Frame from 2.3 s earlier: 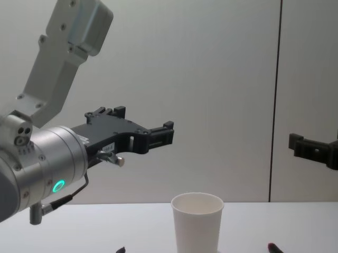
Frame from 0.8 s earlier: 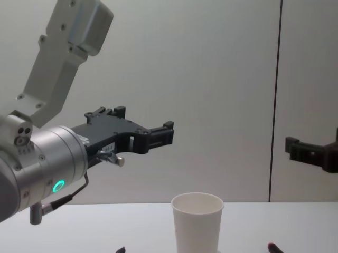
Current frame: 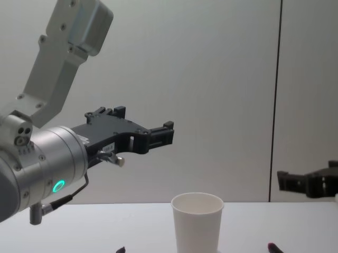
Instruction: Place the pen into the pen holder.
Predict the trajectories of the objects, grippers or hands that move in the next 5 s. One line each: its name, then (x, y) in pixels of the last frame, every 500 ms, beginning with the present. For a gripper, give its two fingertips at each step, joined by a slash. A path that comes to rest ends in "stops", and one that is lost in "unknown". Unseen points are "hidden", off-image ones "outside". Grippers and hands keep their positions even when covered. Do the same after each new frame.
black marker with red ends: (276, 249) (276, 249) (276, 249) (276, 249) hidden (276, 249) (276, 249) (276, 249) (276, 250) (275, 244) (271, 209)
right gripper: (280, 177)/(332, 167) (270, 197)/(321, 185) (265, 214)/(315, 204) (264, 231)/(313, 222) (262, 244)/(309, 236) (261, 251)/(306, 247) outside outside outside (270, 243)/(278, 241) (263, 206)/(273, 203)

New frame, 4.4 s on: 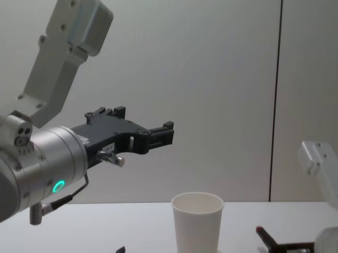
black marker with red ends: (276, 251) (272, 216) (264, 182) (243, 149) (222, 125) (204, 138) (191, 153) (186, 169) (185, 204) (185, 208) (185, 212)
right gripper: (271, 251)/(279, 248) (265, 213)/(274, 210) (255, 177)/(265, 173) (235, 145)/(245, 141) (214, 121)/(224, 116) (197, 133)/(207, 128) (184, 148)/(194, 143) (178, 157)/(190, 152) (174, 161)/(195, 153) (178, 157)/(209, 147) (182, 152)/(222, 140)

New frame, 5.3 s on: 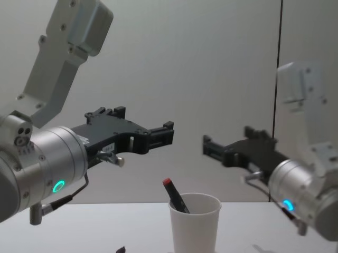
left gripper: (121, 111)/(170, 125) (121, 111)/(170, 125) (121, 111)/(170, 125) (120, 113)/(169, 128) (108, 133)/(158, 143) (96, 167)/(144, 171) (90, 203)/(138, 205) (85, 230)/(134, 234) (86, 244)/(133, 250) outside outside
right gripper: (206, 140)/(248, 131) (247, 132)/(295, 127) (280, 135)/(331, 130) (295, 139)/(337, 136) (300, 141)/(337, 138) stops

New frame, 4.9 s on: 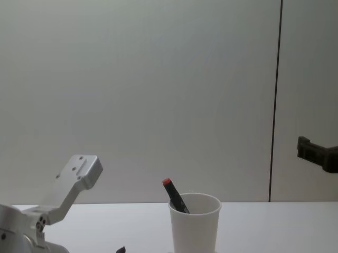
black and clear ballpoint pen: (120, 251) (130, 252) (129, 252) (129, 252) (121, 249) (106, 228) (92, 202) (92, 157) (110, 128) (135, 113) (150, 108)
left gripper: outside outside outside outside outside outside (90, 206)/(98, 208) (83, 160)/(95, 164) (99, 130)/(109, 134) (122, 116)/(132, 121) (137, 110)/(147, 116)

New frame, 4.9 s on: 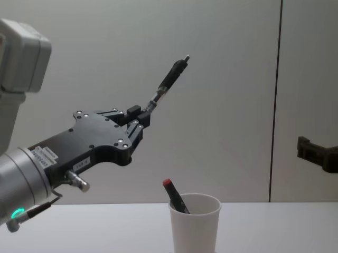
black and clear ballpoint pen: (150, 107) (148, 110) (146, 112) stops
left gripper: (137, 109)/(147, 115) (134, 113)/(144, 120) (131, 116)/(141, 124) stops
right gripper: (302, 141)/(337, 138) (302, 141)/(337, 138) (302, 141)/(337, 138) (300, 141)/(337, 138) (281, 137)/(330, 133) (245, 126)/(292, 122) (204, 110)/(248, 108) (176, 89)/(214, 97) (166, 82)/(201, 98) (157, 76)/(189, 98) (155, 73)/(182, 95)

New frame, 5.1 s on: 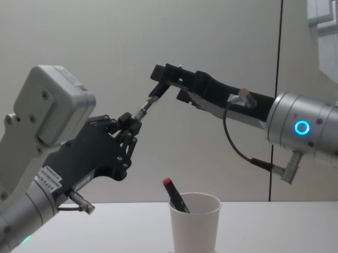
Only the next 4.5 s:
black and clear ballpoint pen: (144, 111) (144, 109) (144, 103) (146, 96) (148, 94) (155, 93) (175, 97) (206, 109) (228, 139) (226, 153)
left gripper: (129, 115)/(139, 123) (129, 115)/(139, 123) (129, 113)/(139, 122) (125, 111)/(146, 127) (117, 104)/(155, 133) (113, 101)/(159, 136) stops
right gripper: (155, 72)/(180, 95) (153, 76)/(162, 88) (154, 74)/(162, 81) (156, 67)/(163, 74) (158, 64)/(165, 71) (164, 64)/(170, 71) (179, 71)/(187, 74) (206, 85)/(214, 86) (224, 116)/(234, 115) (222, 130)/(232, 128)

